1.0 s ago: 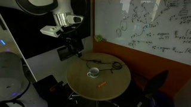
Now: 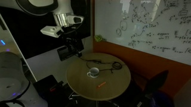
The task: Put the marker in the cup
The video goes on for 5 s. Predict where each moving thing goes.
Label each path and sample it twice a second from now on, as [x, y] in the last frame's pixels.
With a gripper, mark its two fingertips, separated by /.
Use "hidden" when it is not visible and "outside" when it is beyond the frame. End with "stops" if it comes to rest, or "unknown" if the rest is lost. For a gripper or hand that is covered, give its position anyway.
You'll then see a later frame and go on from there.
gripper: [81, 56]/[72, 52] [89, 61]/[81, 56] [95, 71]/[88, 66] [96, 72]/[90, 67] [95, 74]/[89, 70] [99, 81]/[93, 76] [104, 85]/[98, 80] [106, 86]/[101, 82] [105, 86]/[100, 82] [104, 85]/[101, 83] [103, 85]/[102, 84]

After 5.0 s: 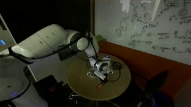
orange marker: [101, 85] [101, 81] [99, 77] [97, 72] [96, 72] stops
gripper: [103, 85]/[102, 84] [103, 81]/[102, 80] [102, 75]/[101, 74] [99, 70]/[97, 69] [96, 66]/[95, 66] [96, 67]/[95, 67] [96, 69]/[95, 68] [98, 68]/[93, 67] [99, 68]/[92, 67] stops

